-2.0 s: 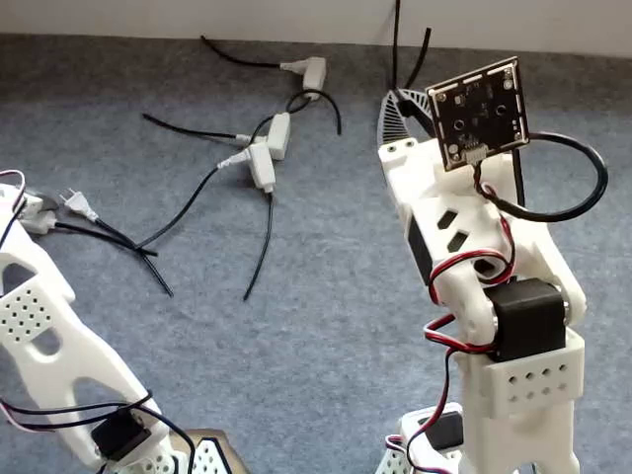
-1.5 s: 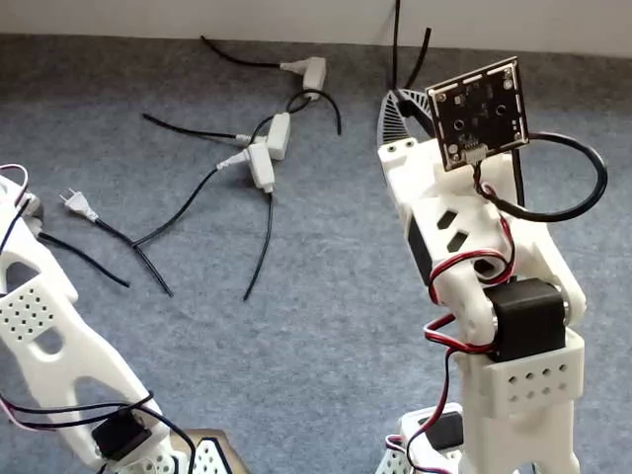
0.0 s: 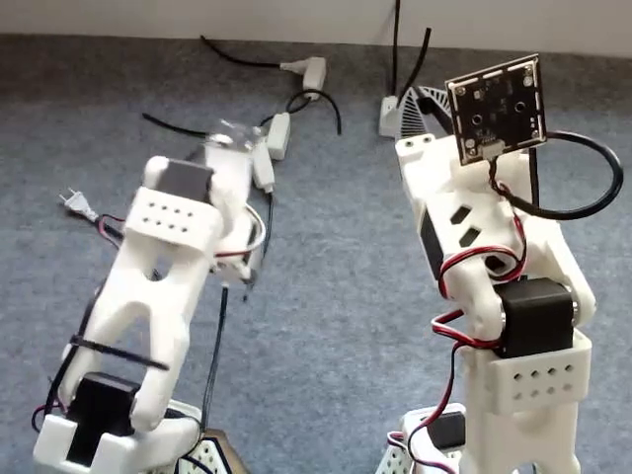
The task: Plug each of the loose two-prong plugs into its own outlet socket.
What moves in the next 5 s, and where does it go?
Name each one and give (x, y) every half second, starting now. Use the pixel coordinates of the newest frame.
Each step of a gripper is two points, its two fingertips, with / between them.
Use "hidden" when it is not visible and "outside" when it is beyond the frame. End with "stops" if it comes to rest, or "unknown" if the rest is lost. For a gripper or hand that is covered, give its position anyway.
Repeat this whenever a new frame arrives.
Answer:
white outlet socket with black cord: (230, 263) (247, 292) (251, 298) stops
left gripper: (219, 259)/(244, 267) (234, 285)/(257, 298) (228, 285)/(252, 302) (145, 201)/(181, 197) (91, 190)/(122, 167) (66, 203)/(90, 167) (67, 210)/(89, 180) (70, 212)/(86, 199) (70, 207)/(87, 195) (74, 189)/(94, 177) (71, 203)/(94, 189)
right gripper: (410, 88)/(418, 87) (410, 88)/(418, 87) (410, 88)/(418, 87) (410, 88)/(418, 87) (402, 89)/(410, 88) (395, 90)/(403, 89) stops

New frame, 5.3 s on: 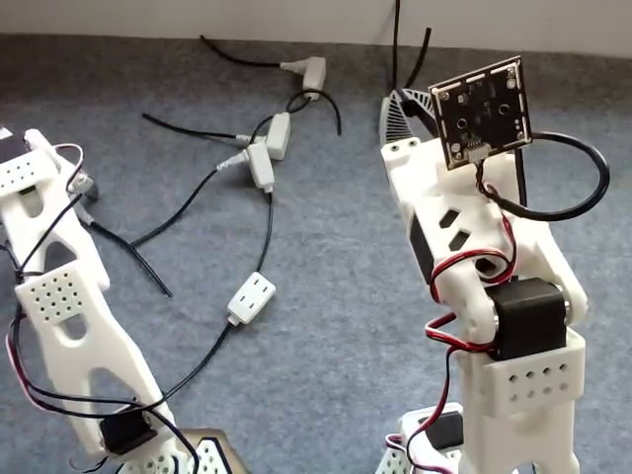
white two-prong plug with black cord: (76, 210) (86, 190) (91, 140) hidden hidden hidden (251, 164) (275, 169) (280, 186) (284, 203) (308, 221)
left gripper: (69, 212)/(94, 197) (78, 192)/(94, 182) (90, 136)/(106, 129) (132, 118)/(149, 115) (187, 141)/(204, 142) (221, 164)/(241, 165) (240, 161)/(267, 162) (263, 164)/(295, 166) (268, 186)/(297, 190) (274, 207)/(298, 214) (298, 210)/(325, 228)
right gripper: (393, 91)/(401, 90) (393, 91)/(401, 90) (393, 91)/(401, 90) (393, 91)/(401, 90) (393, 91)/(401, 90) (393, 91)/(401, 90) (386, 97)/(394, 95) (350, 127)/(357, 123) (302, 160)/(310, 155) (254, 193)/(262, 187) (312, 130)/(320, 127)

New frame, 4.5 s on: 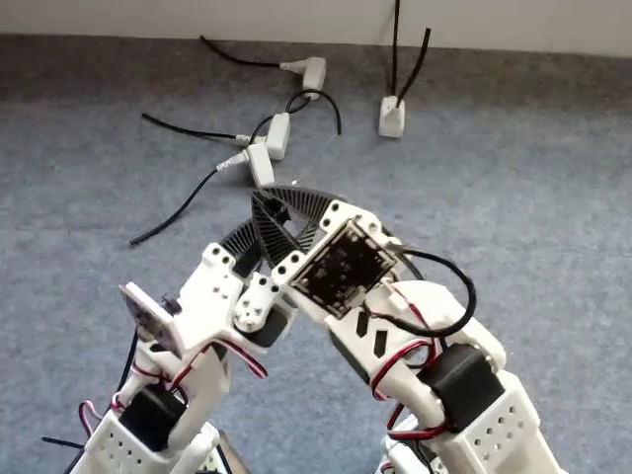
white two-prong plug with black cord: (284, 203) (308, 221) (313, 223) (262, 193) (249, 166) hidden hidden hidden hidden hidden hidden
left gripper: (274, 207)/(298, 214) (298, 210)/(325, 228) (303, 214)/(333, 226) (250, 188)/(282, 191) (239, 158)/(265, 158) (240, 200)/(264, 203) (242, 243)/(263, 248) (242, 276)/(261, 284) (238, 278)/(257, 286) (240, 285)/(260, 294) (236, 284)/(256, 293)
right gripper: (254, 193)/(262, 187) (312, 130)/(320, 127) (332, 122)/(340, 119) (424, 79)/(432, 78) stops

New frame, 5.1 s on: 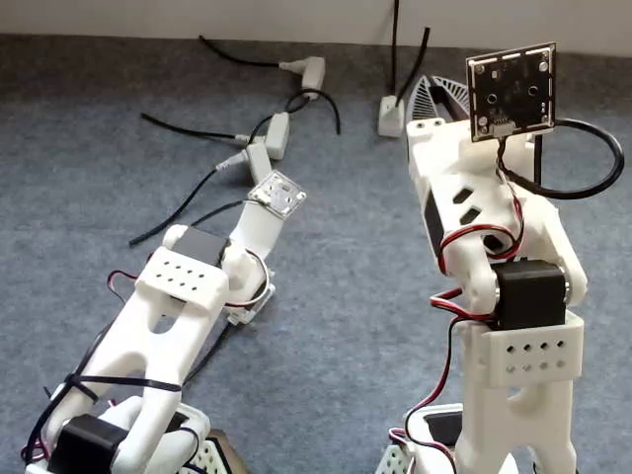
white outlet socket with black cord: (251, 298) (251, 298) (251, 298) (251, 298) (253, 299) (270, 295) stops
left gripper: (235, 283)/(255, 293) (237, 285)/(257, 295) (236, 288)/(256, 298) (236, 289)/(256, 299) (231, 291)/(251, 302) (206, 290)/(225, 302) (248, 259)/(265, 270) (298, 227)/(313, 236) (305, 216)/(320, 224) (313, 204)/(328, 213) (319, 195)/(334, 203)
right gripper: (424, 76)/(432, 76) (424, 76)/(432, 76) (424, 76)/(432, 76) (424, 76)/(432, 76) (424, 76)/(432, 76) (424, 76)/(432, 76) (436, 76)/(444, 76) (436, 80)/(444, 80) (376, 105)/(384, 103) (317, 130)/(324, 127) (276, 145)/(284, 142)

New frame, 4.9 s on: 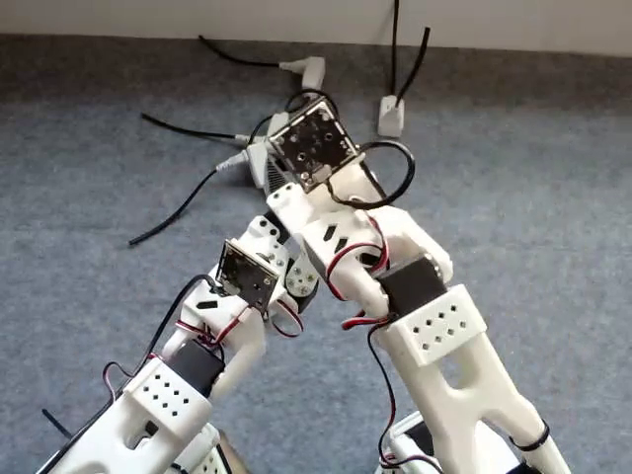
white two-prong plug with black cord: hidden hidden (334, 185) (338, 180) (329, 172) (317, 182) hidden hidden hidden hidden (269, 287)
left gripper: (319, 196)/(334, 203) (321, 195)/(335, 203) (322, 191)/(335, 199) (325, 189)/(341, 197) (313, 182)/(332, 189) (301, 188)/(319, 195) (291, 212)/(305, 223) (261, 240)/(272, 253) (266, 266)/(275, 280) (269, 274)/(279, 288) (269, 277)/(279, 291)
right gripper: (269, 150)/(276, 146) (305, 126)/(313, 123) (314, 117)/(322, 114) (344, 104)/(352, 101) (382, 87)/(389, 86) (397, 80)/(405, 80) stops

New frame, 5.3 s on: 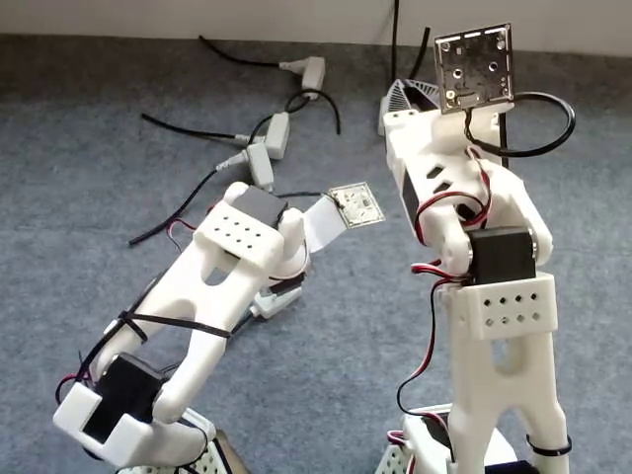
white outlet socket with black cord: (275, 294) (275, 294) (274, 298) (273, 299) (272, 300) (272, 301) (269, 294) (266, 287) (265, 282) stops
white two-prong plug with black cord: (269, 289) (269, 289) hidden hidden hidden hidden hidden hidden (255, 274) (255, 274) hidden
left gripper: (269, 279)/(278, 293) (269, 280)/(278, 294) (266, 283)/(271, 298) (266, 287)/(270, 303) (266, 290)/(269, 307) (266, 293)/(269, 312) (263, 290)/(267, 313) (261, 287)/(265, 314) (254, 263)/(259, 280) (253, 270)/(259, 295) (253, 282)/(258, 309)
right gripper: (397, 80)/(405, 80) (397, 80)/(405, 80) (397, 80)/(405, 80) (401, 79)/(409, 79) (406, 78)/(413, 78) (410, 77)/(418, 77) (415, 77)/(423, 77) (421, 76)/(429, 76) stops

